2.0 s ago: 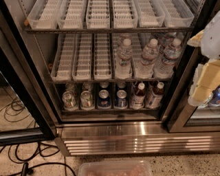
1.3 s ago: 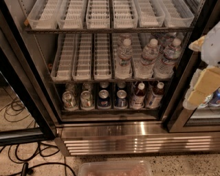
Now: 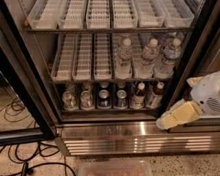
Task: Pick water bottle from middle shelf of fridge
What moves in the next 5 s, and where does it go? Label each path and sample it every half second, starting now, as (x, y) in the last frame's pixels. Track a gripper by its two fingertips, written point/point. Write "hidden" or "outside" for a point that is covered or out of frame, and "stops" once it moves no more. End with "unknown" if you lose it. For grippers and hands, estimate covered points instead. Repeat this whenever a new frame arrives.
robot gripper with yellow fingers: (158, 124)/(187, 80) (147, 126)/(178, 85) (128, 123)/(163, 86) (113, 115)/(152, 84) (106, 103)/(151, 79) (106, 101)/(152, 77) (106, 100)/(153, 77) (116, 89)/(154, 74) (112, 82)/(144, 71) (108, 81)/(141, 70) (107, 80)/(139, 68)

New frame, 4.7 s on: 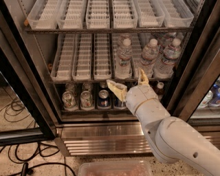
robot gripper with yellow fingers: (107, 81)/(141, 69) (107, 80)/(138, 68) (106, 79)/(136, 67) (107, 77)/(136, 64) (106, 72)/(134, 59) (105, 67)/(133, 56) (106, 66)/(134, 55) (108, 64)/(133, 55) (111, 62)/(132, 55) (114, 61)/(130, 56) (114, 61)/(130, 56)

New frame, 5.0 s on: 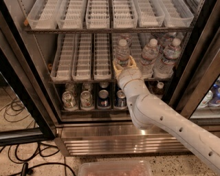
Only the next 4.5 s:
clear water bottle with white cap: (122, 59) (122, 61) (122, 62) (126, 60) (125, 57) (125, 58) (133, 70) (138, 77) (133, 80) (130, 82)
clear water bottle with white cap: (124, 47) (124, 48) (124, 48) (124, 48) hidden hidden (125, 58) stops
robot gripper with yellow fingers: (114, 61)/(130, 56) (114, 62)/(131, 57) (114, 62)/(131, 57) (117, 59)/(136, 55) (116, 54)/(136, 50) (115, 56)/(137, 51) (123, 73)/(144, 68) (128, 80)/(149, 73) (124, 85)/(144, 74) (121, 89)/(141, 75)

